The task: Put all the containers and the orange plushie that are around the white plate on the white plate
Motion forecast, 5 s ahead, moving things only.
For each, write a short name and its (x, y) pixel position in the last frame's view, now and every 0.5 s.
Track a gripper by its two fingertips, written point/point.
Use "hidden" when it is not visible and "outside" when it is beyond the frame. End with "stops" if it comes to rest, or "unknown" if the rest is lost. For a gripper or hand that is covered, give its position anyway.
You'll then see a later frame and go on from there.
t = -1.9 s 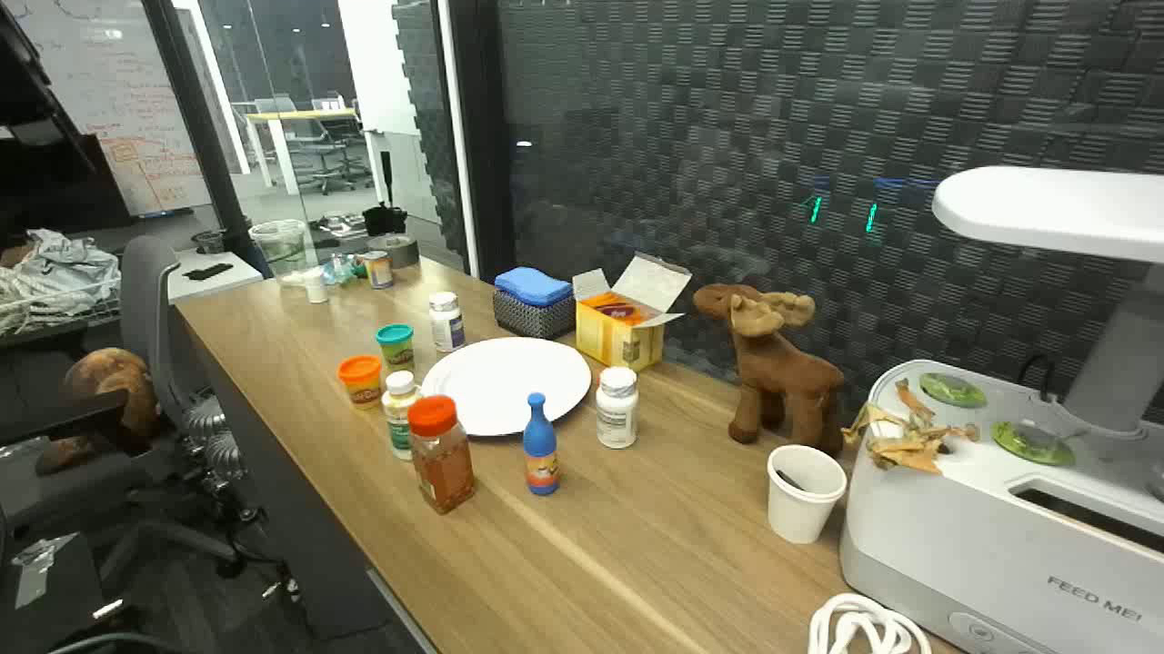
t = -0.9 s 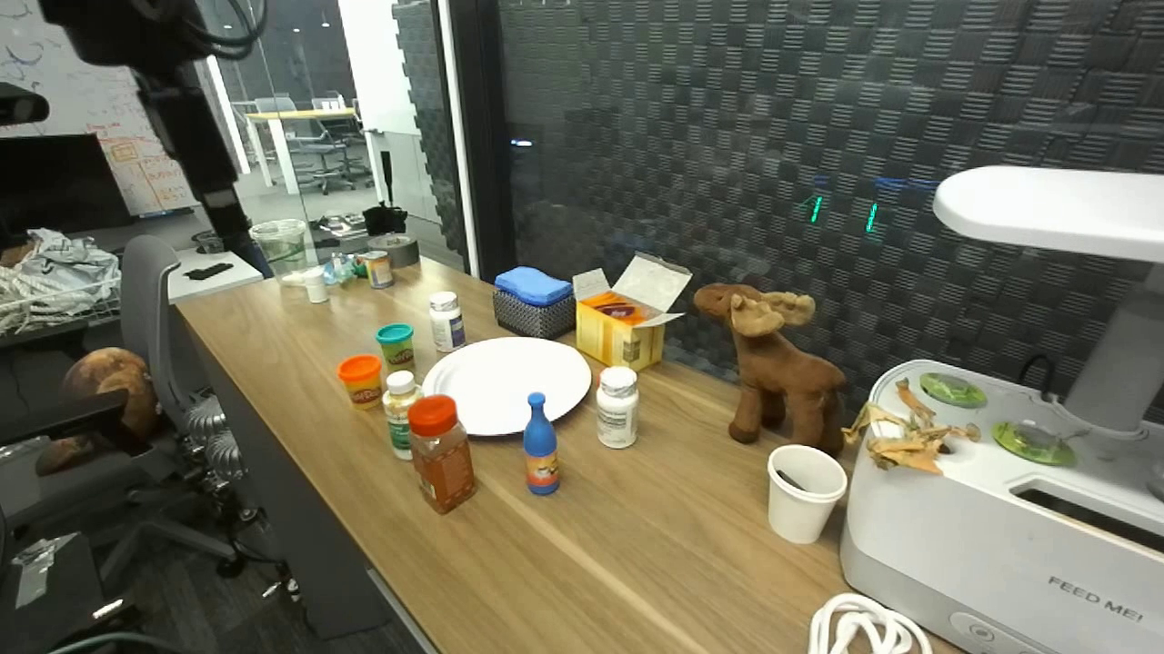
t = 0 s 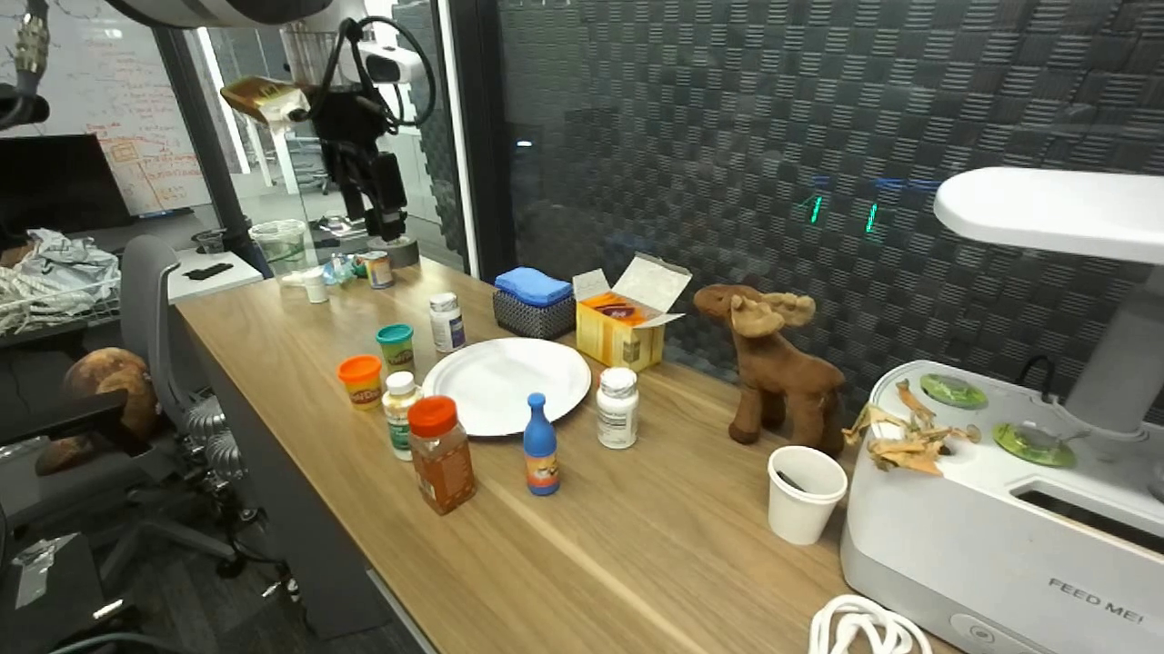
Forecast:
white pill bottle with purple label: (447, 323) (447, 323) (447, 323) (448, 323) (449, 322) (478, 304) (507, 293) (527, 320) (535, 339) (528, 345) (526, 345)
gripper: (392, 237)/(360, 218) (408, 276)/(373, 262) (443, 291)/(407, 282) (454, 303)/(425, 295) (453, 306)/(437, 301) (476, 264)/(459, 260) (511, 276)/(495, 271) (533, 315)/(517, 308) (544, 325)/(530, 313) (531, 336)/(518, 324) (516, 314)/(485, 297)

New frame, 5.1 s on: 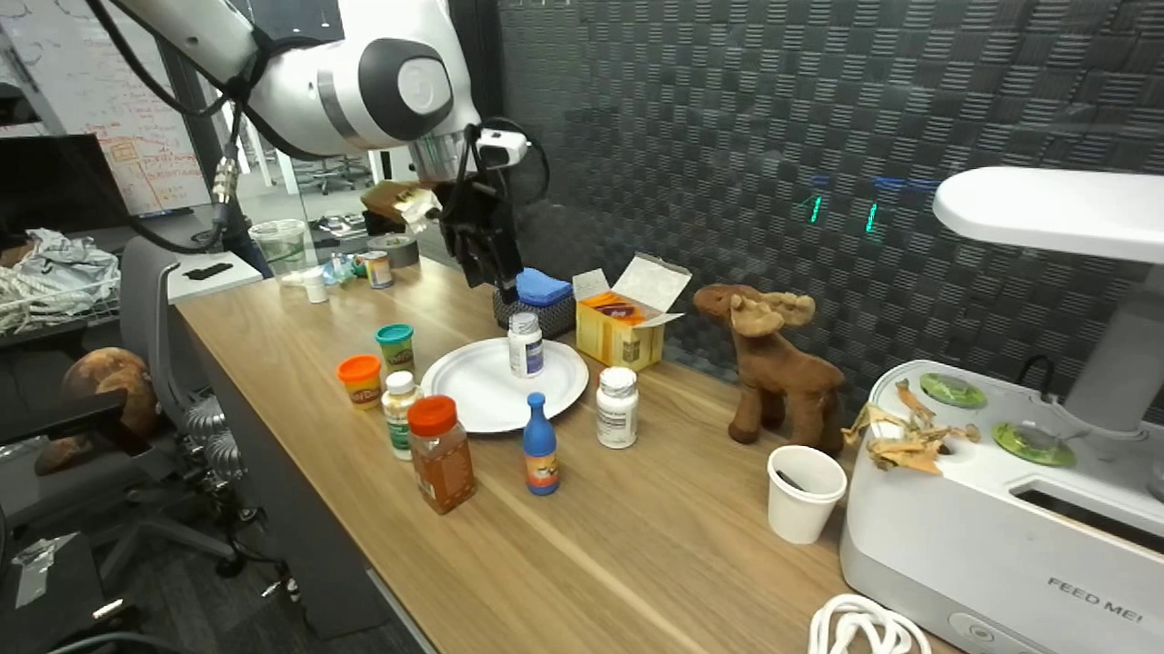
play-doh tub with teal lid: (396, 347) (396, 347) (396, 347) (396, 347) (396, 347) (397, 343) (416, 320) (461, 298) (482, 314) (480, 333) (473, 352)
gripper: (511, 302)/(478, 287) (430, 270)/(403, 258) (370, 322)/(345, 299) (380, 350)/(350, 327) (395, 352)/(364, 328) (402, 345)/(383, 331) (423, 316)/(403, 306) (471, 298)/(450, 288) (492, 313)/(472, 302) (484, 337)/(466, 324) (479, 350)/(462, 336)

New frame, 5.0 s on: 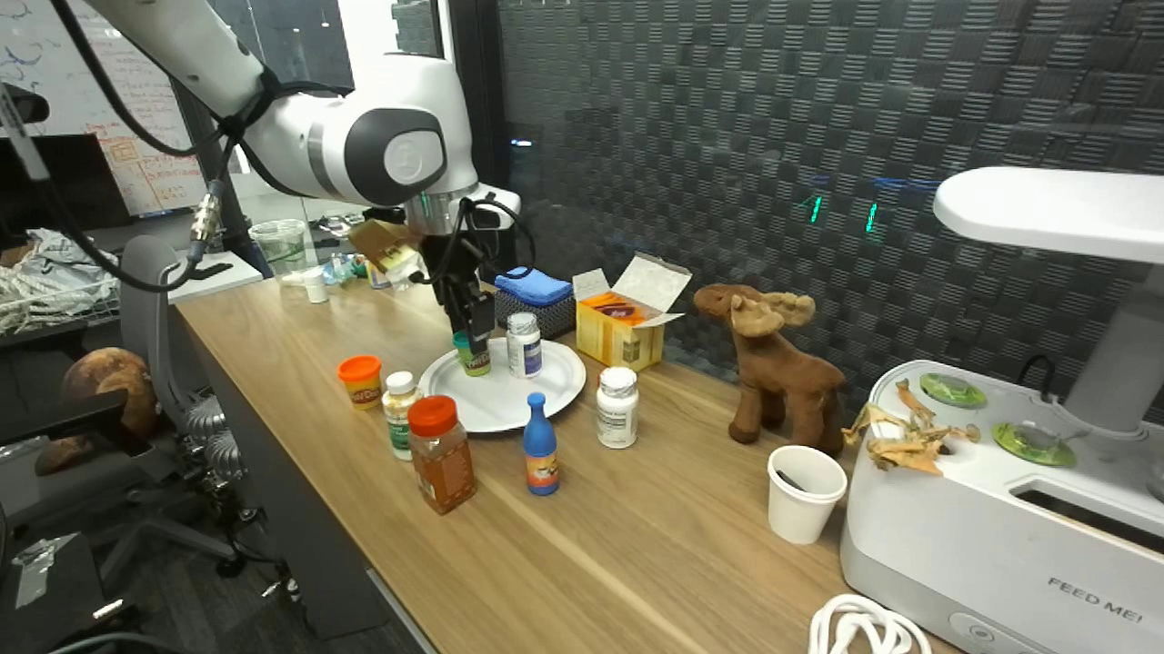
play-doh tub with orange lid: (362, 380) (362, 380) (362, 380) (362, 380) (362, 380) (362, 381) (361, 380) (370, 363) (402, 341) (429, 350) (441, 361)
gripper: (479, 350)/(462, 336) (483, 341)/(455, 317) (426, 309)/(402, 282) (355, 352)/(332, 325) (349, 370)/(316, 346) (356, 382)/(320, 357) (375, 383)/(341, 359) (377, 380)/(357, 365) (413, 337)/(395, 323) (442, 360)/(423, 346) (461, 357)/(443, 343)

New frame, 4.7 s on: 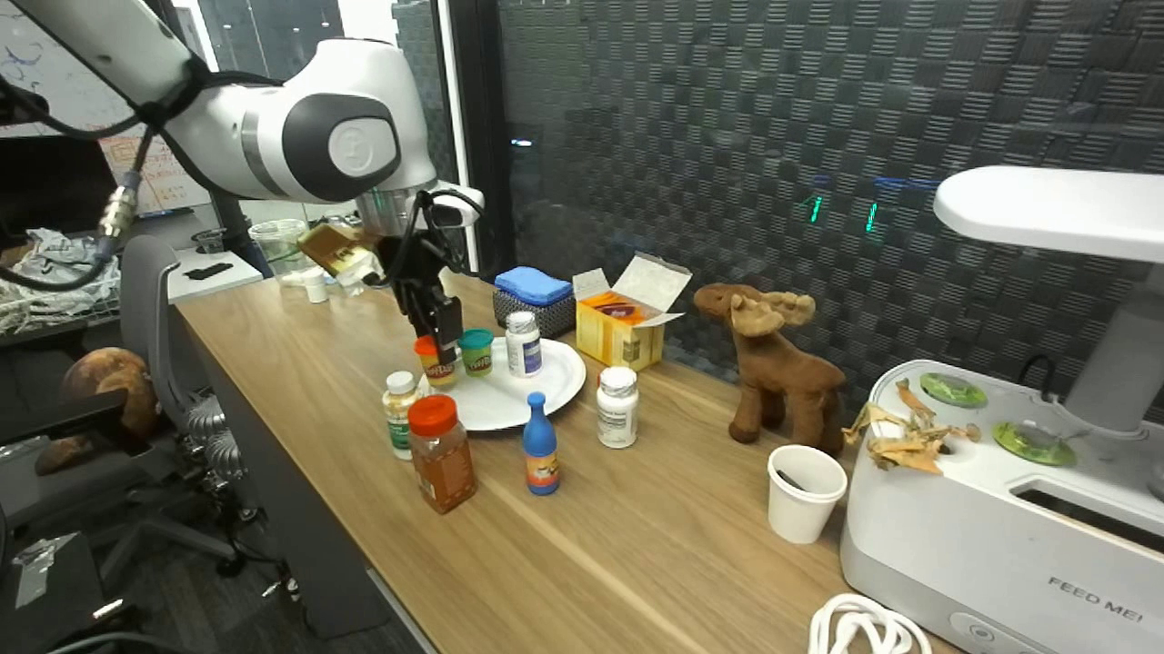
gripper: (447, 361)/(429, 347) (466, 357)/(447, 343) (464, 367)/(446, 352) (461, 369)/(437, 347) (474, 335)/(443, 310) (489, 302)/(460, 275) (460, 323)/(437, 290) (417, 324)/(395, 291) (423, 342)/(402, 307) (415, 405)/(398, 363) (426, 405)/(409, 368)

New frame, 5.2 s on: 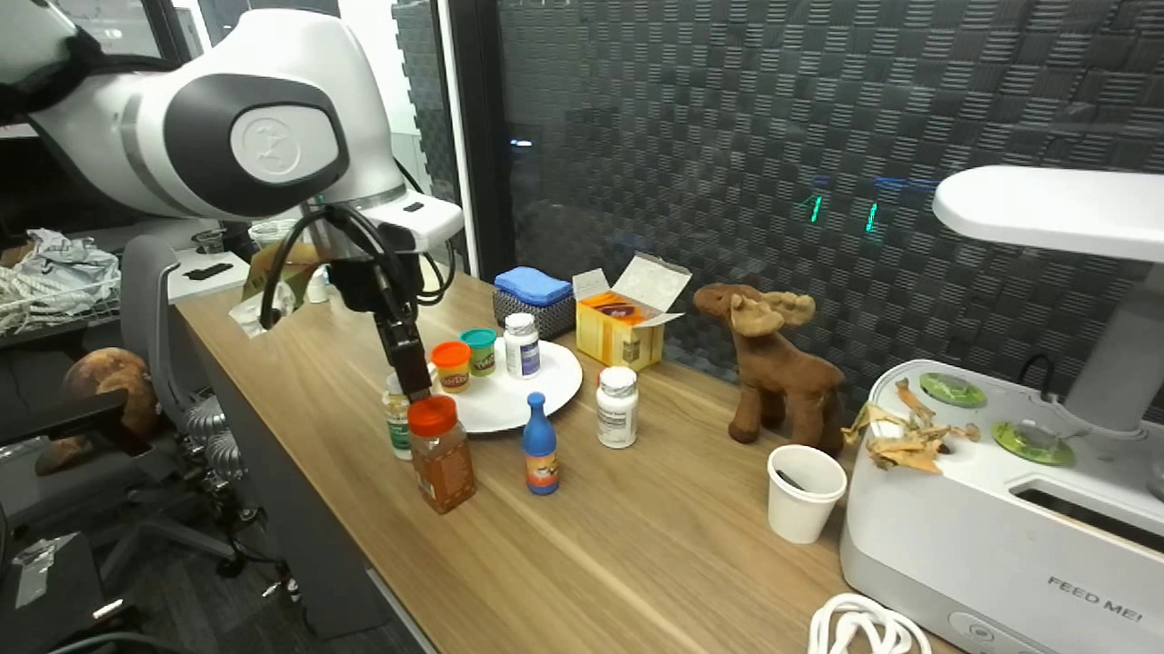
vitamin bottle with green label: (404, 416) (399, 409) (435, 395) (474, 381) (513, 367) (518, 360) (524, 352) (537, 352) stops
gripper: (424, 410)/(413, 382) (415, 399)/(410, 381) (434, 368)/(429, 351) (496, 370)/(490, 354) (528, 359)/(521, 344) (526, 356)/(519, 342) (538, 342)/(532, 328) (553, 341)/(548, 327) (557, 348)/(552, 334) (550, 342)/(540, 316) (480, 335)/(468, 305)

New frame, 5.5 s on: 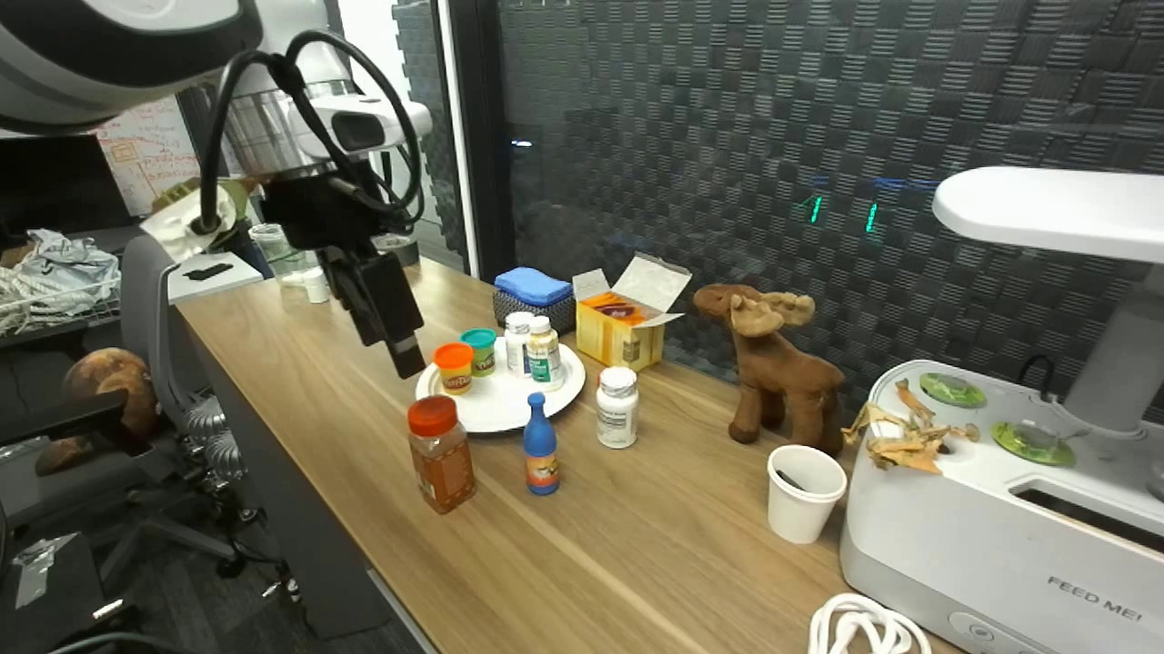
spice jar with red lid: (440, 454) (440, 454) (441, 455) (443, 448) (447, 411) (452, 373) (469, 352) (503, 354) (492, 351) (478, 351) (471, 352)
gripper: (413, 370)/(377, 342) (418, 432)/(361, 392) (453, 432)/(400, 391) (463, 424)/(438, 408) (440, 421)/(420, 405) (447, 341)/(427, 331) (491, 319)/(471, 311) (520, 323)/(499, 315) (509, 320)/(488, 312) (492, 322)/(470, 314) (486, 326)/(464, 318)

